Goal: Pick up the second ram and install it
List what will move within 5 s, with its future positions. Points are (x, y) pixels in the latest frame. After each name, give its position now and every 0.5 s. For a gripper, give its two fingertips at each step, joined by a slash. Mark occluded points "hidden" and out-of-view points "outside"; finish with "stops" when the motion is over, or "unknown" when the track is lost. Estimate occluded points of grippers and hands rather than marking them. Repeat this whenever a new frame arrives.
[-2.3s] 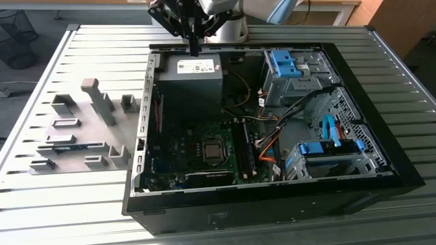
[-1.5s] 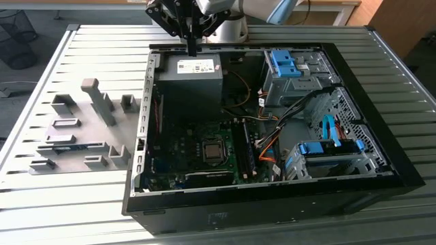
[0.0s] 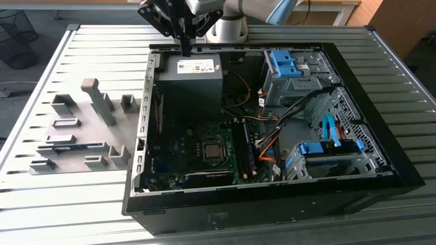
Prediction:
gripper: (188, 58)/(188, 58) (187, 58)/(187, 58) (186, 58)/(186, 58) (183, 58)/(182, 58) (182, 58)/(182, 58) (182, 58)/(181, 58) stops

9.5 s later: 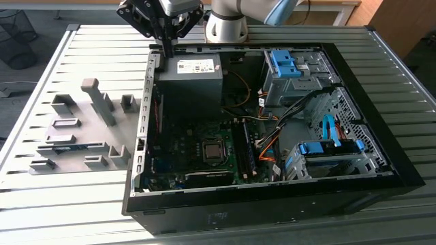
gripper: (172, 59)/(171, 59) (171, 59)/(171, 59) (170, 59)/(170, 59) (169, 59)/(169, 59) (168, 59)/(168, 59) (167, 59)/(167, 59) (163, 59)/(162, 59) (157, 59)/(157, 59) (152, 62)/(152, 62) (146, 66)/(146, 66) (138, 67)/(137, 67)

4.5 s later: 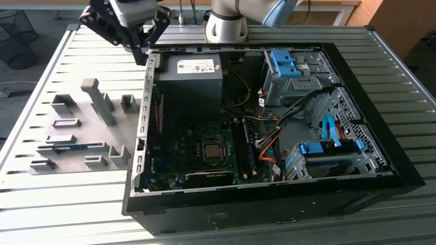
gripper: (146, 66)/(146, 66) (138, 67)/(137, 67) (128, 67)/(127, 67) (116, 67)/(115, 67) (107, 68)/(106, 68) (102, 68)/(101, 68) (95, 68)/(94, 68) (85, 70)/(85, 70) (78, 75)/(77, 75) (68, 79)/(68, 79) (54, 81)/(53, 81)

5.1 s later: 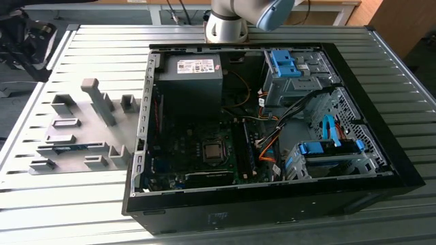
gripper: (51, 81)/(51, 81) (39, 84)/(39, 84) (37, 85)/(36, 85) (35, 85)/(35, 85) (35, 85)/(35, 85) (34, 85)/(34, 85) (33, 85)/(32, 85) stops

